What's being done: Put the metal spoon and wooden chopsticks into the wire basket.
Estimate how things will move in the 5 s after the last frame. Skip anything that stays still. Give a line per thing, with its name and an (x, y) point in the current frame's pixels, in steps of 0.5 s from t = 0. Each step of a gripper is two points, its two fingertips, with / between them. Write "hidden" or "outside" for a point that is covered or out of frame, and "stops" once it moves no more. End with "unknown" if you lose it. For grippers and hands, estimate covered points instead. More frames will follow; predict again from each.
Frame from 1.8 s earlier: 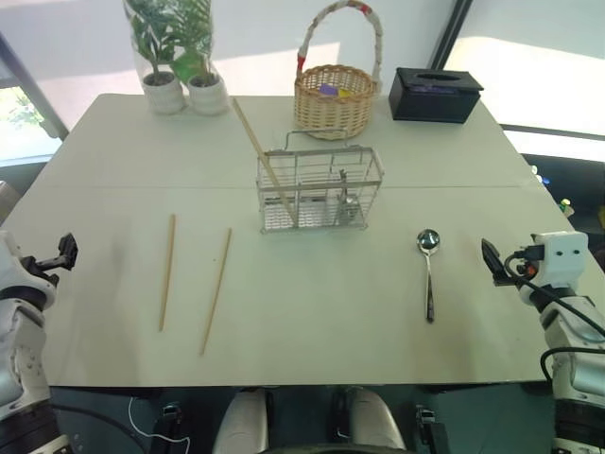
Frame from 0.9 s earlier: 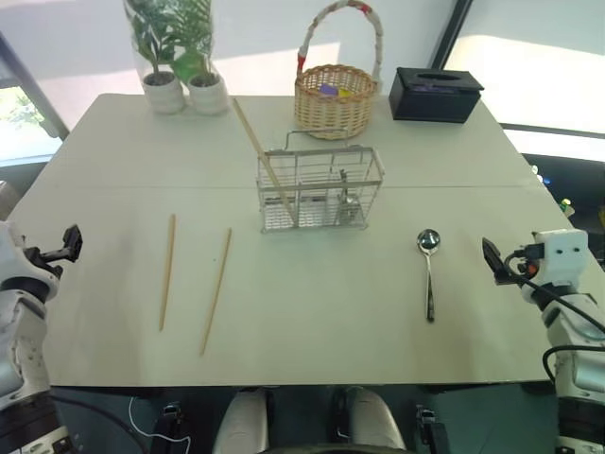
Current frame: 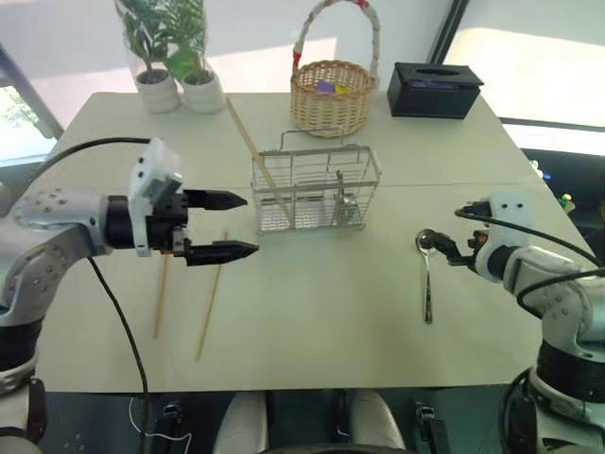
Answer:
metal spoon: (429, 271) (429, 271) (439, 200) (449, 129) (411, 109) (340, 125) (343, 168) (344, 172) (351, 172) stops
wooden chopstick: (163, 277) (163, 277) (161, 277) (159, 277) (158, 277) (158, 277) (158, 277) (158, 277) (162, 273) (163, 271) (155, 254)
left gripper: (259, 248)/(248, 201) (268, 255)/(263, 208) (269, 238)/(261, 192) (270, 220)/(259, 175) (267, 203)/(252, 159) (262, 187)/(242, 144) (253, 169)/(230, 128) (169, 168)/(140, 165) (171, 211)/(145, 210) (173, 225)/(158, 223) (165, 216)/(155, 214)
right gripper: (423, 236)/(463, 230) (408, 268)/(448, 262) (425, 204)/(451, 200) (441, 140)/(454, 137) (407, 116)/(417, 113) (340, 117)/(354, 114) (375, 80)/(417, 76) (377, 182)/(392, 137) (359, 233)/(368, 180) (355, 251)/(364, 198) (357, 258)/(365, 204)

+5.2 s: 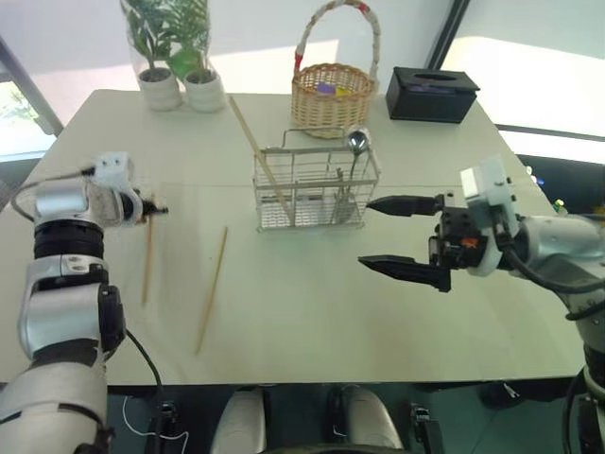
wooden chopstick: (149, 243) (224, 11) (271, 69) (288, 139) (276, 158) (272, 159) (272, 159) (272, 159) (269, 159) (269, 159) (258, 159)
wooden chopstick: (212, 291) (218, 288) (218, 288) (218, 288) (218, 288) (218, 288) (218, 288) (218, 288) (214, 288) (158, 295) hidden
left gripper: (161, 209)/(151, 207) outside (282, 23)/(274, 23) (310, 51)/(273, 45) (212, 68)/(164, 62) (226, 177)/(189, 172) (253, 233)/(220, 225) (234, 236)/(226, 233) (223, 234)/(216, 232) (143, 84)/(135, 82) (161, 152)/(153, 149)
right gripper: (357, 259)/(366, 205) (359, 257)/(371, 205) (366, 247)/(385, 198) (368, 231)/(391, 185) (360, 232)/(380, 185) (354, 234)/(373, 188) (351, 233)/(372, 189) (354, 229)/(376, 185) (357, 248)/(376, 202) (365, 250)/(382, 202) (365, 244)/(384, 199)

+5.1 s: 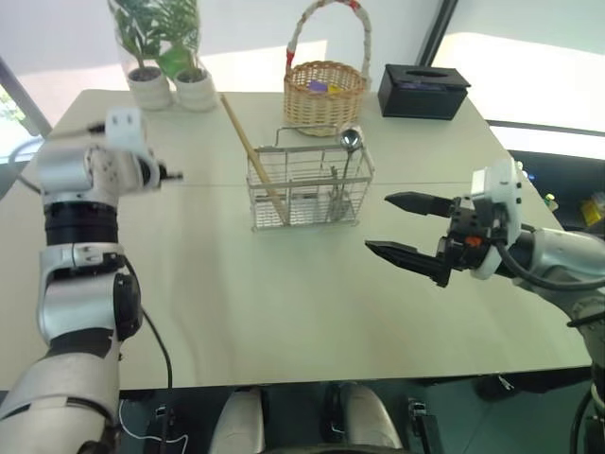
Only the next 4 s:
metal spoon: (345, 169) (354, 170) (354, 170) (354, 170) (355, 170) (360, 171) stops
wooden chopstick: (255, 159) (265, 159) (265, 159) (265, 159) (266, 159) (271, 159) stops
wooden chopstick: hidden (118, 303) (118, 303) (121, 302) (140, 277) (177, 146) (234, 20) (281, 52) (291, 102)
left gripper: (170, 177)/(162, 173) (146, 204)/(104, 203) (147, 236)/(105, 234) (144, 254)/(110, 253) (136, 236)/(129, 234) (151, 146)/(144, 143) outside (281, 0)/(274, 0) (298, 63)/(290, 61)
right gripper: (364, 242)/(384, 198) (355, 242)/(376, 199) (355, 238)/(377, 196) (356, 234)/(379, 194) (356, 240)/(378, 200) (362, 247)/(382, 203) (372, 245)/(393, 203) (376, 242)/(401, 201) (373, 236)/(398, 196)

